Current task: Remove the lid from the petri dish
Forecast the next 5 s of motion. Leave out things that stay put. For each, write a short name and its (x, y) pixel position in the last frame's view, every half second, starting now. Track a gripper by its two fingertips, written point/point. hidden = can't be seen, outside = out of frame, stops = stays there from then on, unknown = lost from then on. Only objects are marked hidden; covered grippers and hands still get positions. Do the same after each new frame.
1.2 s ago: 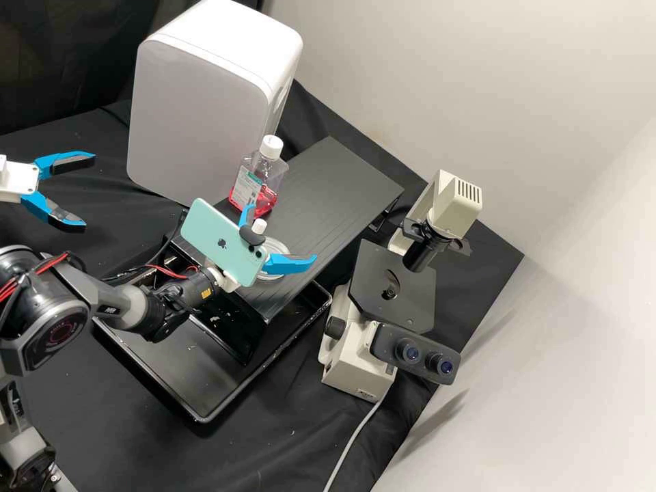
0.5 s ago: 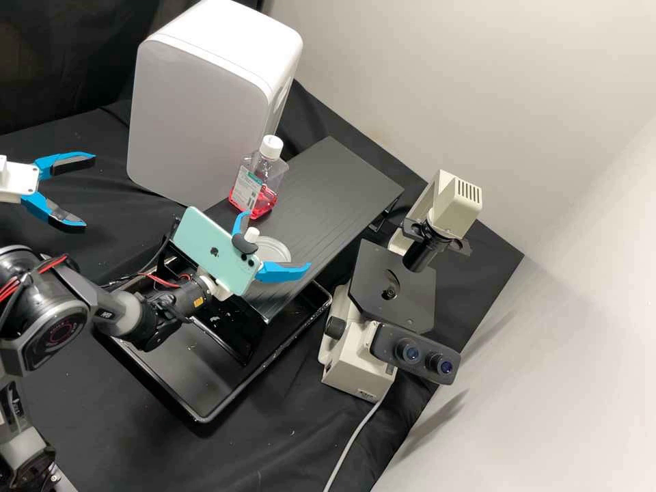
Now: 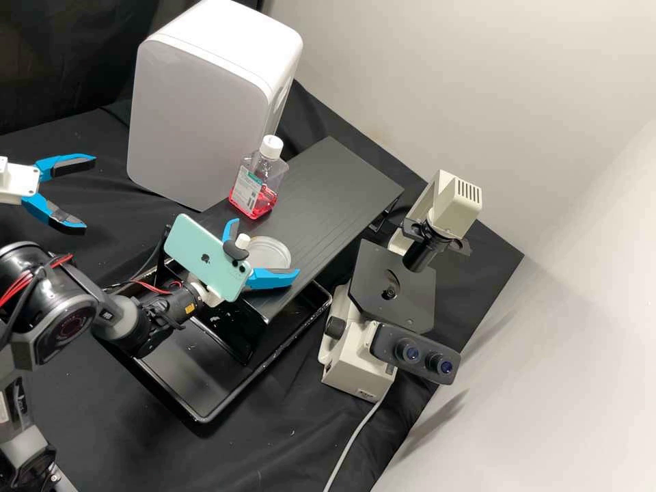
robot's right gripper: (297, 275)/(240, 224) (295, 273)/(238, 224) (308, 281)/(255, 225) (295, 269)/(239, 217) (300, 278)/(245, 224) (294, 270)/(255, 231) (294, 270)/(255, 231) (294, 270)/(255, 231) (298, 265)/(257, 223) (296, 266)/(255, 224) (271, 281)/(229, 240)

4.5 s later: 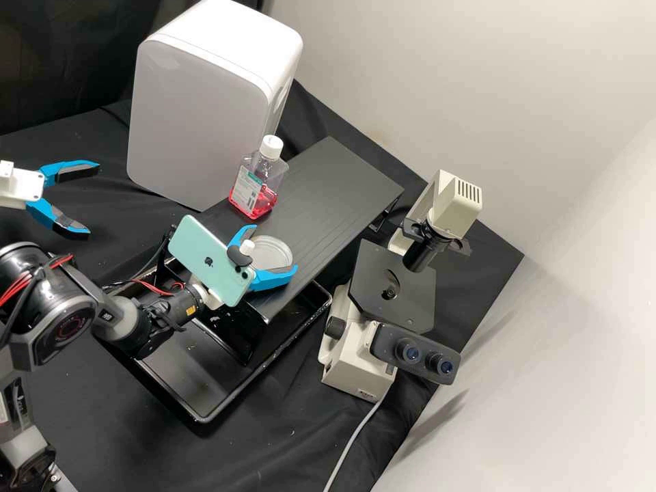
clear petri dish lid: (266, 256) (266, 256) (267, 254) (265, 255) (262, 256) (256, 257) (247, 259) (237, 260) (235, 246) (227, 229) (227, 229)
robot's left gripper: (81, 228)/(92, 168) (82, 227)/(92, 169) (82, 227)/(92, 169) (82, 227)/(92, 169) (82, 228)/(92, 169) (83, 227)/(94, 168) (83, 227)/(94, 168) (83, 227)/(94, 168) (83, 227)/(94, 168) (83, 228)/(95, 169) (75, 198)/(71, 132)
robot's right gripper: (294, 270)/(255, 231) (294, 269)/(255, 229) (298, 264)/(257, 222) (289, 271)/(248, 228) (265, 281)/(222, 241) (262, 276)/(217, 237) (259, 246)/(211, 209) (255, 240)/(207, 205) (264, 252)/(200, 204) (265, 251)/(200, 202) (264, 298)/(208, 238)

